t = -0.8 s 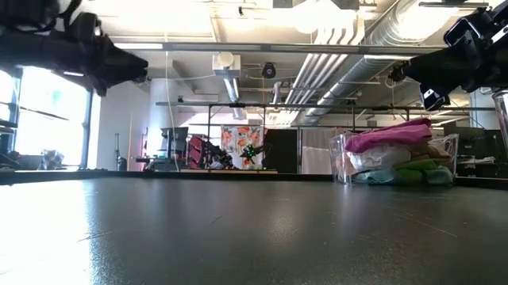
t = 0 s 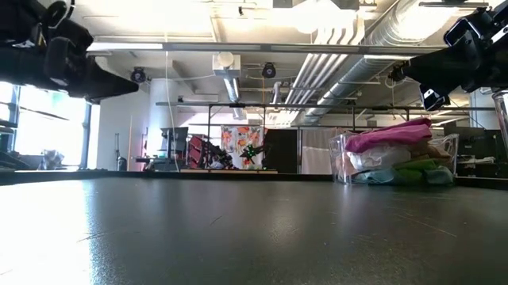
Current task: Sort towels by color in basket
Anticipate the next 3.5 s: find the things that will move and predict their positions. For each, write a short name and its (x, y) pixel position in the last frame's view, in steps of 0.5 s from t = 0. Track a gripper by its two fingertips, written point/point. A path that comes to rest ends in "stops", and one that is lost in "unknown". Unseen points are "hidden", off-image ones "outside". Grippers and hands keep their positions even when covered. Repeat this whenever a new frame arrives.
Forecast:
left gripper: (139, 86)/(138, 89) (139, 94)/(138, 97) (137, 99)/(136, 100) stops

